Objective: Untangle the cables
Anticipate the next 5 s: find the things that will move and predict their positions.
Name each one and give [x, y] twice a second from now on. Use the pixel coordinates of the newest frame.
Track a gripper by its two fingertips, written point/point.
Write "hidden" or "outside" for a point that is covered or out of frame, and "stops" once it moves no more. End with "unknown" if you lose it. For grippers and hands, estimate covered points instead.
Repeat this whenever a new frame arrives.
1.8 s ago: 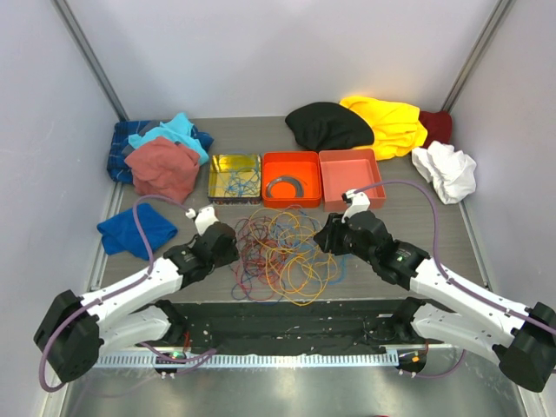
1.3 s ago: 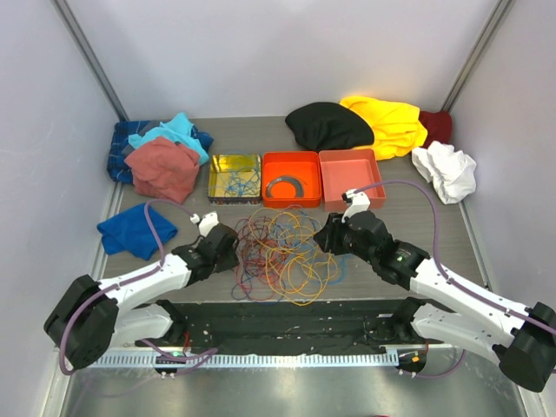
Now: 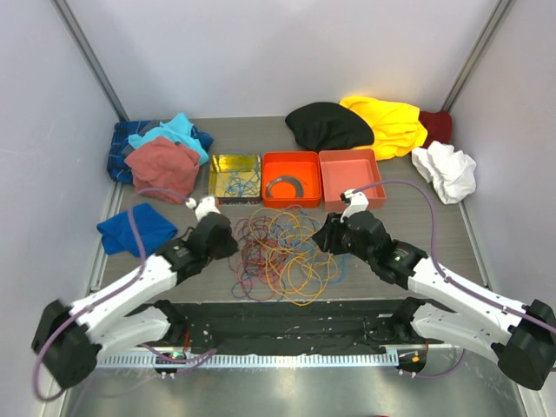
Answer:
pink cable: [258, 251] [263, 187] [268, 131] [272, 132] [269, 141] [270, 165] [292, 164] [320, 143] [334, 128] [345, 137] [340, 147]
robot's left gripper: [235, 242]/[235, 242] [239, 149]/[240, 149] [263, 122]/[263, 122] [268, 121]/[268, 121] [258, 130]/[258, 130] [251, 165]/[251, 165] [263, 189]/[263, 189] [263, 210]/[283, 209] [254, 231]/[274, 229] [247, 242]/[266, 239] [247, 245]/[266, 242]
robot's right gripper: [314, 236]/[324, 235] [318, 230]/[328, 228] [297, 221]/[308, 215] [260, 249]/[273, 237] [268, 225]/[268, 225] [316, 148]/[316, 148] [344, 128]/[344, 128] [343, 122]/[343, 122] [354, 95]/[354, 95] [362, 85]/[362, 85] [362, 103]/[362, 103]

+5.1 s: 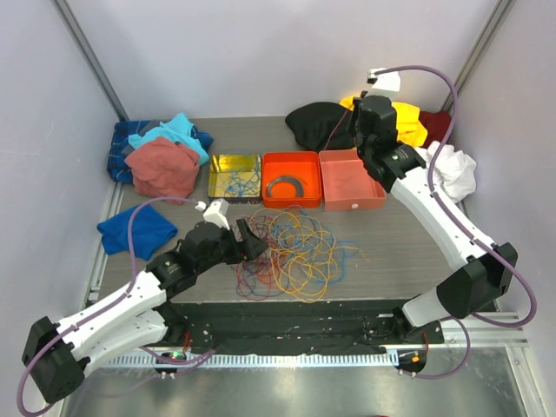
pink cable: [339, 149] [341, 168] [343, 176] stops
pink cable: [268, 238] [268, 238] [268, 238] [268, 238] [268, 238] [268, 238] [268, 238] [265, 230] [258, 204] [255, 190] [255, 187]
robot's left gripper: [246, 247]/[266, 243] [245, 246]/[264, 242] [245, 247]/[264, 243] [245, 249]/[265, 245] [223, 239]/[251, 233] [214, 237]/[234, 228] [232, 221]/[237, 219] [234, 206]/[235, 206] [232, 131]/[232, 131] [240, 107]/[240, 107] [241, 110]/[241, 110]
robot's right gripper: [362, 112]/[362, 112] [364, 152]/[364, 152] [358, 164]/[359, 164] [354, 154]/[371, 159] [314, 216]/[328, 214] [318, 227]/[331, 226] [320, 226]/[333, 224] [324, 224]/[336, 223] [315, 224]/[327, 222] [276, 225]/[293, 217] [249, 222]/[266, 213]

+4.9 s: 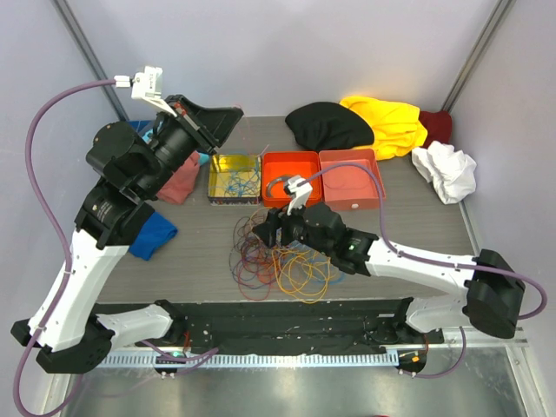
pink cable: [255, 187] [254, 187] [310, 166] [318, 168] [318, 176] [316, 187] [327, 182] [339, 177] [365, 172] [397, 160] [381, 142]
dark brown cable: [253, 241] [253, 241] [257, 231] [262, 231] stops
thin black cable: [265, 243] [265, 243] [295, 196] [314, 199] [320, 205] [321, 215] [307, 208] [298, 205] [313, 210] [345, 226] [355, 254]
robot's left gripper: [240, 109]/[241, 109] [233, 114]/[233, 114] [205, 156]/[231, 157] [232, 188]/[254, 189] [269, 207]/[287, 212] [287, 201]/[307, 206] [295, 206]/[295, 206] [250, 235]/[251, 235] [235, 267]/[235, 267] [226, 270]/[230, 268] [220, 233]/[244, 228]
robot's right gripper: [254, 228]/[271, 218] [255, 211]/[255, 211] [319, 114]/[319, 114] [325, 120]/[325, 120] [314, 140]/[314, 140] [313, 147]/[313, 147] [313, 149]/[313, 149] [349, 141]/[349, 141] [377, 122]/[377, 122] [416, 110]/[416, 110] [381, 118]/[381, 118]

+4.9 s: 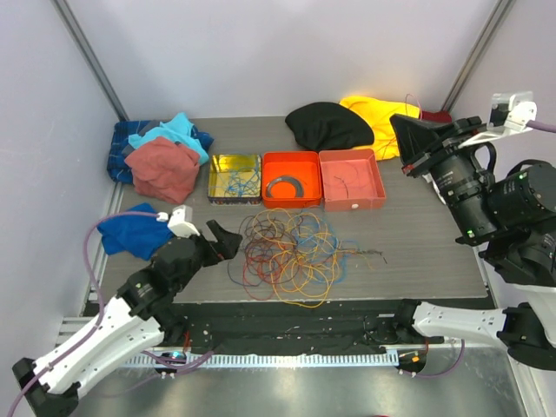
pink cable: [387, 149] [367, 122] [353, 109] [348, 114] [343, 129] [344, 145] [346, 159] [345, 177] stops
robot's left gripper: [215, 242]/[240, 235] [244, 227]/[268, 226] [258, 222]/[279, 225] [252, 228]/[272, 232] [239, 240]/[258, 242] [239, 242]/[260, 243] [236, 242]/[257, 242] [229, 241]/[251, 240] [229, 242]/[251, 240] [231, 243]/[253, 242] [231, 247]/[255, 243]
robot's right gripper: [391, 114]/[391, 114] [362, 96]/[362, 96] [381, 34]/[381, 34] [370, 35]/[370, 35] [366, 50]/[366, 50] [361, 93]/[361, 93] [371, 109]/[371, 109] [354, 155]/[354, 155] [349, 158]/[363, 162] [336, 174]/[351, 176] [313, 240]/[326, 236]

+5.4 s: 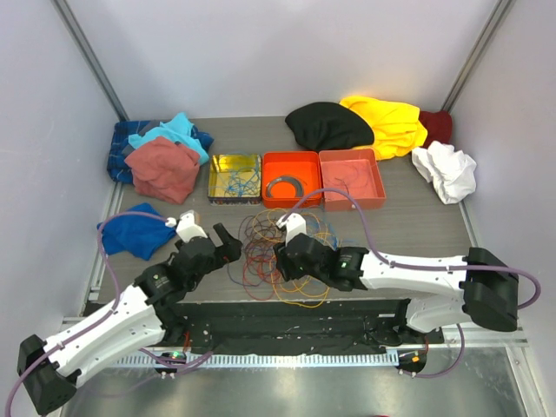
orange cable: [270, 259] [270, 259] [270, 259] [270, 259] [270, 259] [270, 259] [270, 259] [270, 259] [270, 259] [270, 259] [258, 225]
robot's left gripper: [214, 252]/[239, 241] [212, 258]/[237, 246] [213, 258]/[237, 247] [212, 259]/[237, 248] [211, 261]/[236, 249] [211, 261]/[236, 249] [211, 259]/[235, 247] [220, 243]/[243, 237] [255, 233]/[273, 239] [274, 241]/[286, 247] [266, 197]/[267, 197]
robot's right gripper: [278, 265]/[289, 258] [273, 261]/[284, 254] [268, 274]/[276, 268] [255, 278]/[263, 271] [256, 279]/[263, 272] [262, 273]/[262, 273] [256, 200]/[256, 200] [284, 149]/[284, 149] [289, 140]/[289, 140] [294, 145]/[294, 145] [305, 178]/[320, 169]

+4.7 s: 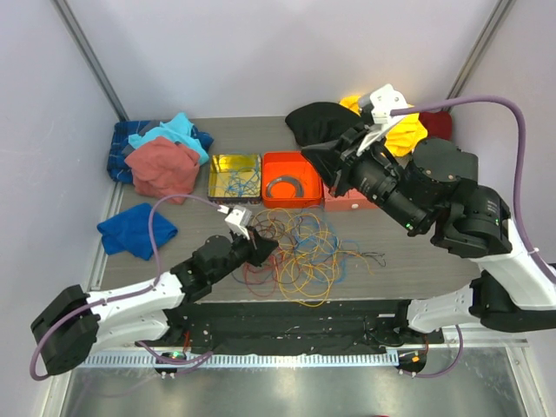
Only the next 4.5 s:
orange cable: [270, 259] [251, 204] [272, 198] [284, 189] [320, 143] [342, 144] [348, 155] [345, 170] [343, 178] [343, 178]
robot's left gripper: [276, 240]/[277, 241] [258, 154]/[258, 154] [271, 141]/[272, 141] [273, 135]/[274, 136] [307, 114]/[307, 114] [336, 120]/[336, 120] [340, 137]/[340, 136] [333, 162]/[341, 162] [299, 140]/[327, 144] [233, 206]/[263, 201]
robot's right gripper: [305, 148]/[305, 148] [293, 206]/[310, 194] [276, 226]/[293, 213] [289, 221]/[307, 212] [341, 230]/[355, 229] [374, 208]/[390, 209] [383, 205]/[400, 207] [379, 206]/[397, 207] [373, 205]/[391, 207] [349, 215]/[366, 214]

